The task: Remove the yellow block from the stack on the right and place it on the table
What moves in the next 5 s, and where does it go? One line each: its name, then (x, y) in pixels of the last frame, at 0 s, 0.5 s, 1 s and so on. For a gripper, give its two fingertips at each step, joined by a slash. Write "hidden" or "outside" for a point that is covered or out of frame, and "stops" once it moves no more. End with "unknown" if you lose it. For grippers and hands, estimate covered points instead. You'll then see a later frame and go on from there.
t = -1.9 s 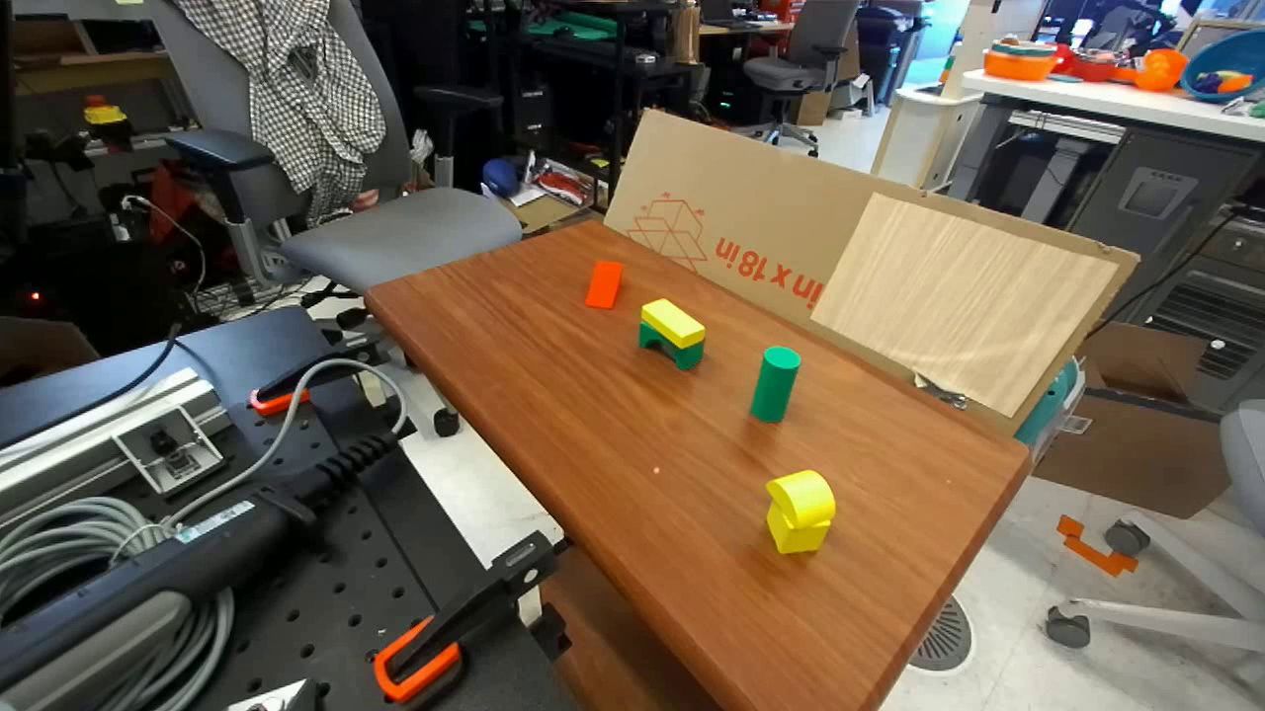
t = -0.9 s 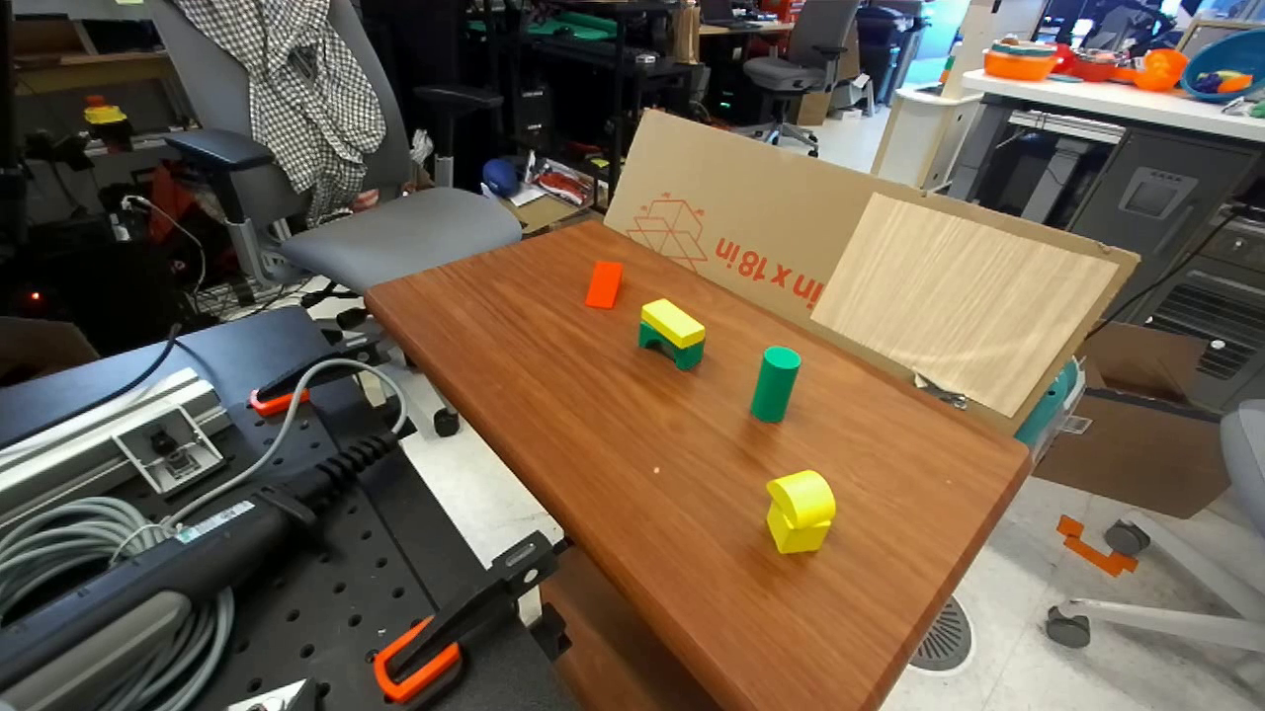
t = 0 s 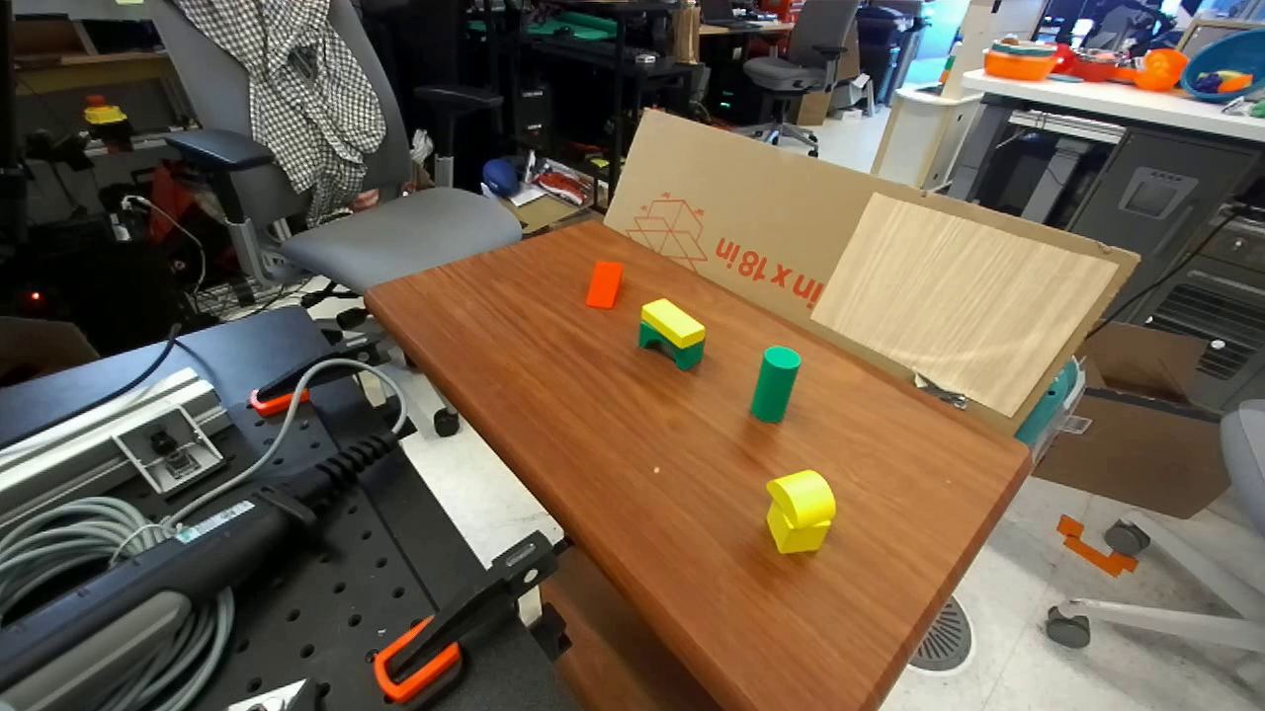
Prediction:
gripper: outside (695, 236)/(562, 216) (769, 371)/(637, 340) (819, 394)/(688, 378) (846, 402)/(711, 400) (846, 433)/(723, 447) (837, 462)/(725, 484) (858, 484)/(744, 509) (867, 488)/(752, 516) (838, 438)/(731, 464) (848, 444)/(734, 469)

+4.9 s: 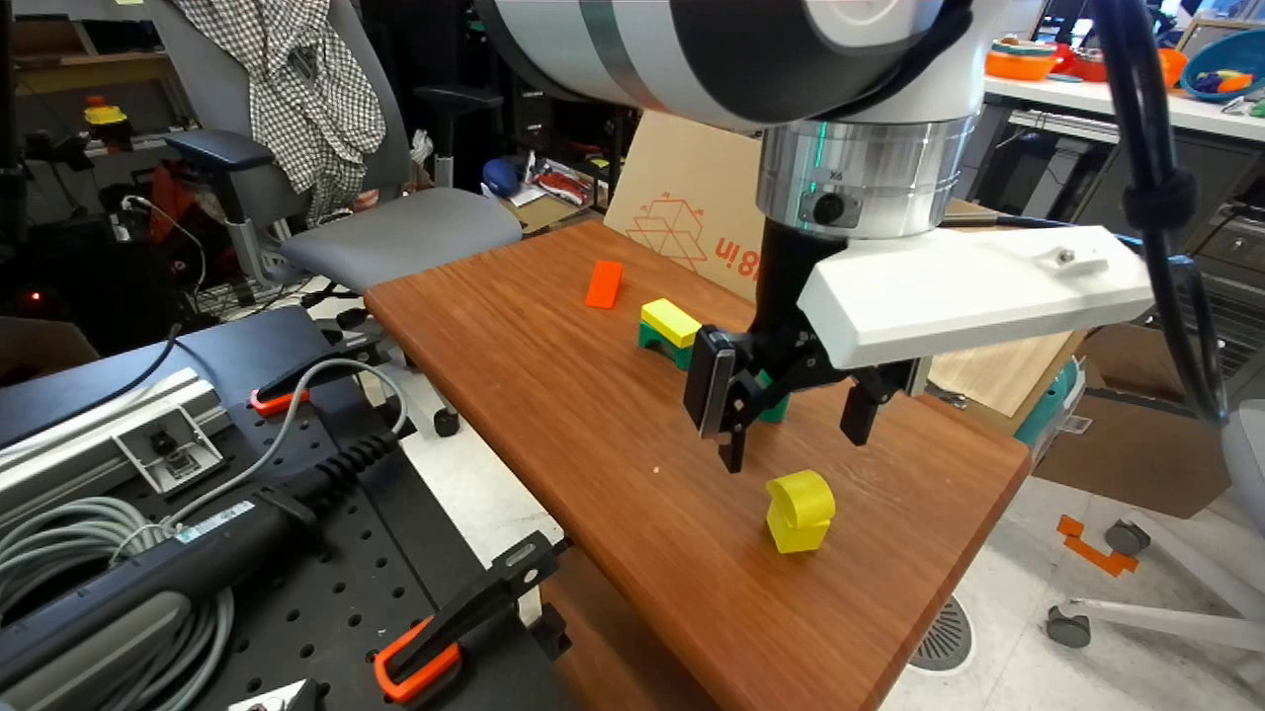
yellow half-cylinder block: (800, 496) (800, 496) (800, 496) (800, 496) (797, 498) (791, 495) (728, 424) (645, 376) (594, 383) (584, 388) (573, 393)
gripper: (846, 440)/(734, 465) (865, 483)/(742, 508) (870, 509)/(740, 529) (847, 488)/(722, 505) (817, 507)/(757, 515) (811, 509)/(766, 514) (742, 424)/(699, 426) (667, 378)/(628, 373) (602, 397)/(566, 393) (594, 405)/(543, 398) (623, 365)/(530, 343)

